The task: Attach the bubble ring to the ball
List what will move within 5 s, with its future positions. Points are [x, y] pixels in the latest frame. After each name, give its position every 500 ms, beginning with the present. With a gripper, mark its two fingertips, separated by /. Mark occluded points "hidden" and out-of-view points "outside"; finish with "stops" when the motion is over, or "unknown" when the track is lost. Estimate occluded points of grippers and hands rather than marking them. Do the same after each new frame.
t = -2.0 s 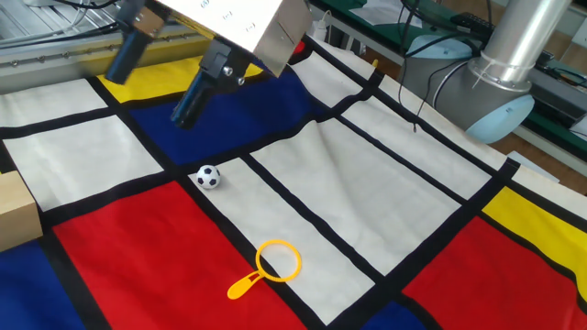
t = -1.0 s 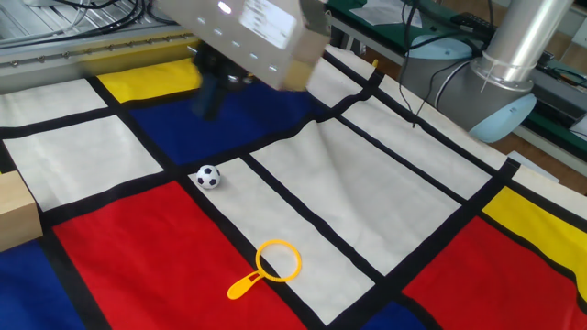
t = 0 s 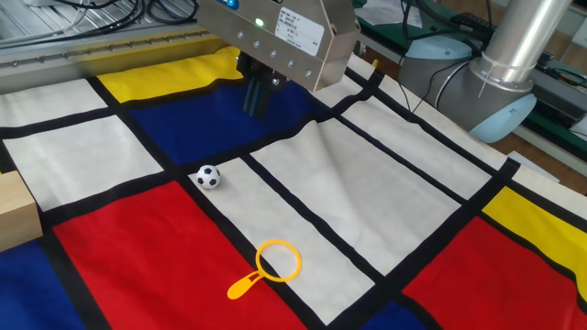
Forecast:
gripper: [254, 104]/[249, 101] [252, 96]/[247, 93] [252, 93]/[247, 89] [253, 91]/[248, 88] [253, 93]/[249, 89] [250, 101]/[246, 97] [242, 103]/[237, 99] [242, 104]/[238, 100] [249, 102]/[245, 99] [260, 100]/[255, 97] [261, 103]/[256, 100]

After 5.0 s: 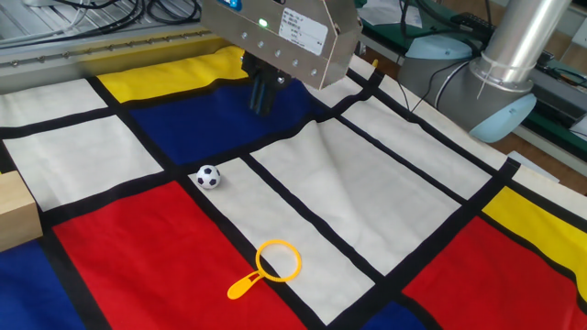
gripper: [261, 103]/[256, 100] [283, 187]/[278, 184] [222, 273]/[218, 269] [226, 275]/[222, 271] [251, 273]/[237, 261] [251, 285]/[239, 272] [244, 281]/[232, 268] [249, 281]/[238, 268] [254, 279]/[243, 265] stops

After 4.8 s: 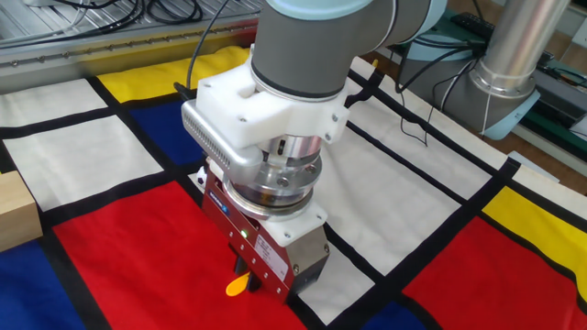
yellow bubble ring: [264, 266] [264, 266] [264, 266] [260, 251] [256, 237] [252, 225] [227, 186] [207, 160] [197, 163] [196, 171] [198, 175]
gripper: [254, 277]/[243, 264] [253, 280]/[242, 266] [248, 275]/[245, 271] [247, 275]/[244, 271] [249, 270]/[246, 266] [240, 233]/[236, 230] [215, 188]/[210, 185] [196, 169]/[191, 166] [183, 171]/[178, 168] [185, 180]/[180, 178] [187, 185]/[182, 183]

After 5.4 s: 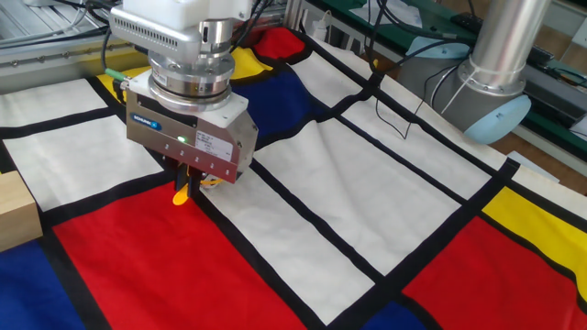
yellow bubble ring: [199, 178] [201, 179] [201, 181] [201, 183] [200, 185] [200, 187] [202, 189] [204, 190] stops
gripper: [188, 187]/[183, 185] [190, 188]/[186, 186] [190, 189]/[186, 187] [189, 191]/[185, 189] [188, 194]/[184, 192] [189, 196]/[185, 194] [191, 198]/[187, 196] [193, 199]/[188, 197] [193, 199]/[188, 197] [199, 200]/[185, 194] [201, 198]/[187, 192]

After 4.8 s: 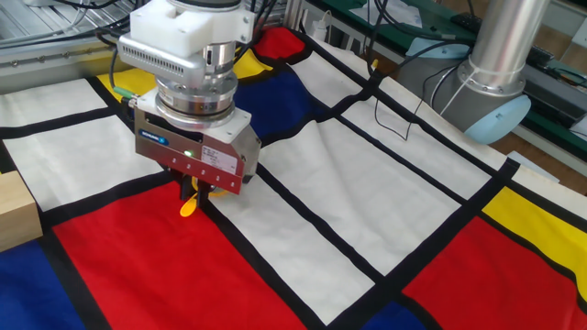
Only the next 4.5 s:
gripper: [200, 199]/[186, 193] [199, 194]/[185, 188] [188, 185]/[174, 178] [180, 183]/[175, 181] [207, 175]/[202, 172] [232, 159]/[228, 156] [240, 154]/[237, 151] [249, 154]/[245, 151] [253, 153]/[249, 151] [254, 155]/[250, 153]

